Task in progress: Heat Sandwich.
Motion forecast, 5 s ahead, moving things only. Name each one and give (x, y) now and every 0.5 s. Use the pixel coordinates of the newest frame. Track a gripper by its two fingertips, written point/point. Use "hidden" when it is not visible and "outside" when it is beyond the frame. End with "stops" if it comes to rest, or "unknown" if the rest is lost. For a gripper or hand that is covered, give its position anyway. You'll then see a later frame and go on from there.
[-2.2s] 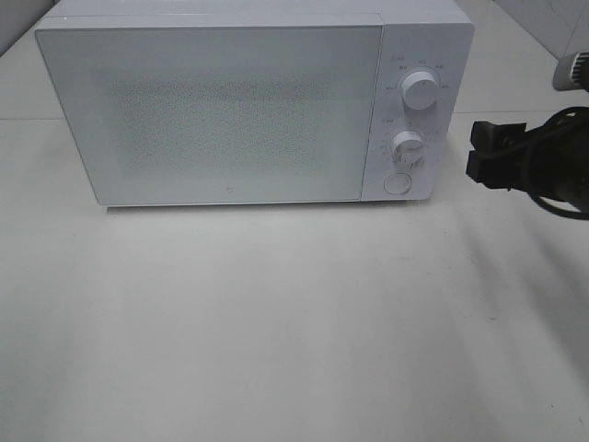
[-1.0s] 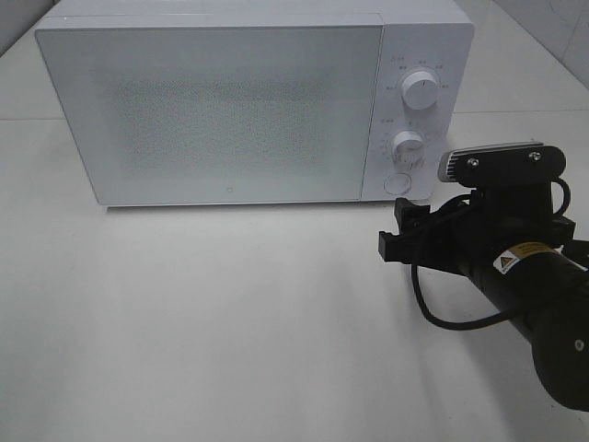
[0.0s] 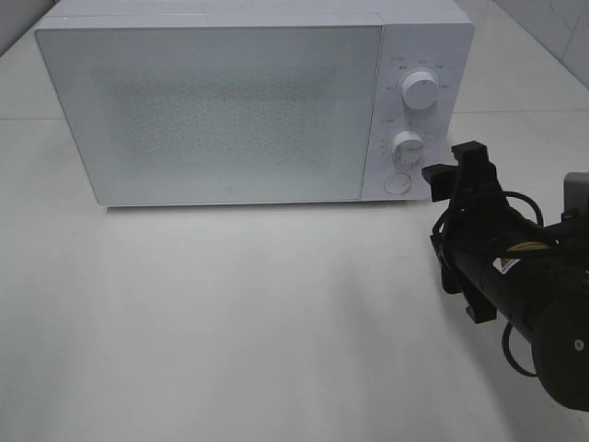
white microwave door: (219, 114) (219, 114) (219, 114) (219, 114) (219, 114) (219, 114) (214, 120) (186, 150) (158, 179) (135, 203) (131, 205)
right gripper: (440, 241)/(428, 174) (436, 220)/(430, 199) (425, 213)/(421, 204) (412, 205)/(409, 197) (400, 196)/(397, 189) (393, 190)/(391, 183) stops

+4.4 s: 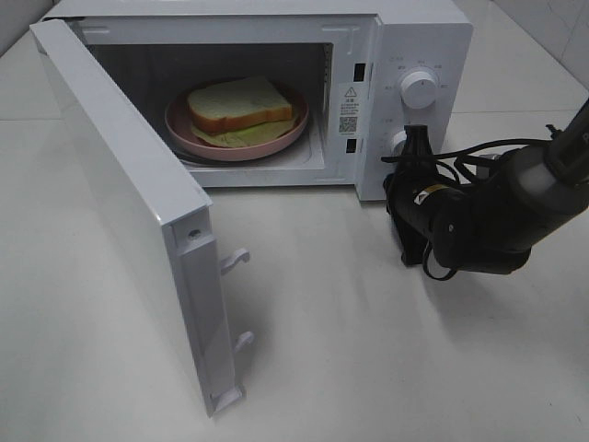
right gripper: (393, 189)/(391, 182) (395, 189)/(393, 183) (397, 190)/(394, 183) (404, 223)/(403, 217) (413, 253)/(411, 248) (424, 265)/(419, 258) (433, 259)/(426, 246) (441, 254)/(434, 239) (448, 259)/(451, 251) (422, 248)/(424, 243) (377, 218)/(380, 214)

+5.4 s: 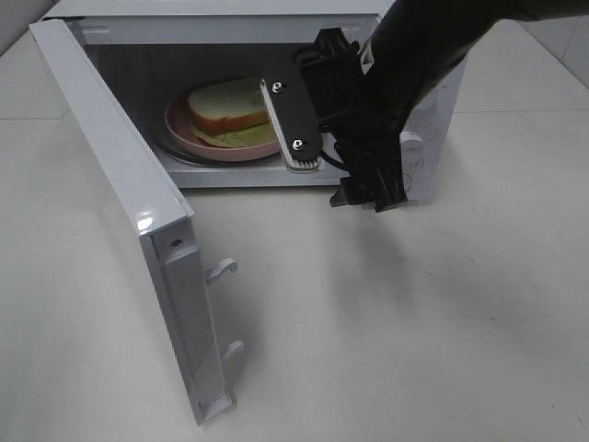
pink plate: (237, 122) (237, 122) (237, 122) (237, 122) (237, 122) (239, 122) (244, 123) (249, 124) (249, 128) (244, 136) (242, 144)
sandwich: (242, 110) (242, 110) (242, 110) (242, 110) (242, 110) (243, 111) (248, 112) (252, 114) (251, 119) (246, 127) (242, 134)
right gripper: (331, 204)/(335, 200) (294, 197)/(299, 185) (258, 189)/(262, 170) (247, 175)/(252, 150) (246, 170)/(251, 143) (251, 167)/(255, 144) (260, 163)/(262, 148) (267, 161)/(268, 152) (273, 164)/(274, 155) (281, 172)/(283, 162) (291, 179)/(294, 169)

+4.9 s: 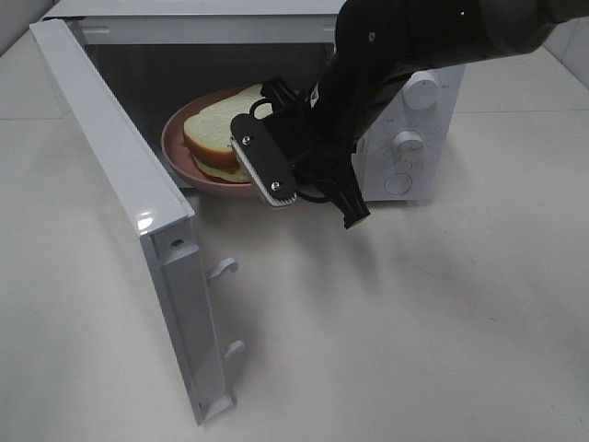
pink plate: (241, 143) (254, 152) (291, 172) (357, 204) (440, 231) (539, 222) (570, 213) (587, 207) hidden hidden hidden
sandwich: (242, 134) (256, 142) (295, 161) (362, 191) (448, 217) (544, 210) hidden hidden hidden hidden hidden
right gripper: (288, 178)/(291, 168) (311, 187)/(314, 176) (356, 210)/(361, 197) (433, 249)/(439, 231) (525, 281)/(532, 261) (587, 265)/(587, 247) outside outside (587, 276)/(587, 264) (587, 273)/(587, 262) (587, 271)/(587, 260)

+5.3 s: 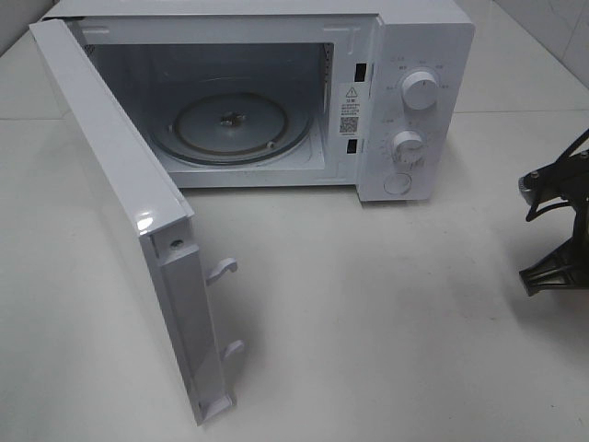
right gripper: (587, 275)/(587, 264) (587, 287)/(587, 276) (580, 294)/(587, 280) (565, 298)/(587, 279) (559, 290)/(587, 267) outside outside outside outside outside outside

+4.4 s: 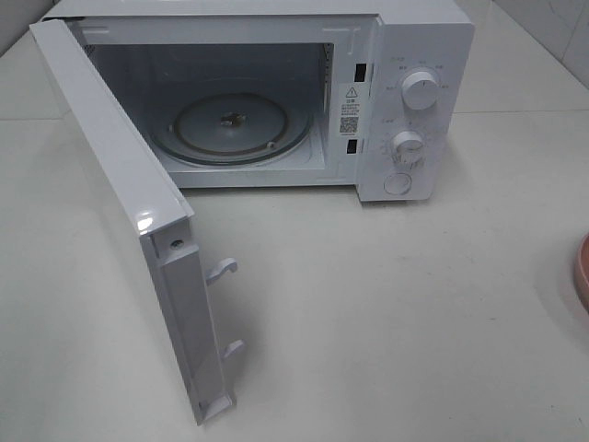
white microwave door: (127, 206) (127, 206) (127, 206) (127, 206) (127, 206) (127, 206) (127, 206) (127, 206) (127, 206) (171, 187) (201, 155)
left gripper: outside outside outside outside outside outside outside outside (65, 190)/(73, 255) (144, 186)/(155, 246) (212, 144)/(235, 193)

